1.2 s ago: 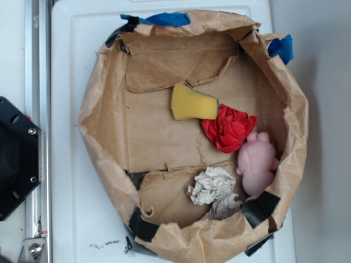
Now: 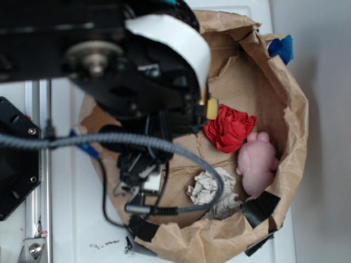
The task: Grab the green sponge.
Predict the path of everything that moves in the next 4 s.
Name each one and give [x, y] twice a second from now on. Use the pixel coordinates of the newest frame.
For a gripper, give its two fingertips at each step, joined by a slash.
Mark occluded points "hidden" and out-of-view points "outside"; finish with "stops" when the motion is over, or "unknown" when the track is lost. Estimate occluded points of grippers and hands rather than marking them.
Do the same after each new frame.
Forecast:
yellow and green sponge: [192, 103] [192, 103] [192, 103] [192, 103] [192, 103] [195, 101] [195, 99] [188, 100] [177, 94]
robot's right gripper: [161, 94]/[156, 160] [189, 90]/[180, 143] [191, 92]/[182, 144] [192, 92]/[183, 144] [198, 77]/[190, 125] [199, 66]/[197, 110] [203, 74]/[201, 106] [191, 77]/[192, 110] [171, 66]/[178, 103]

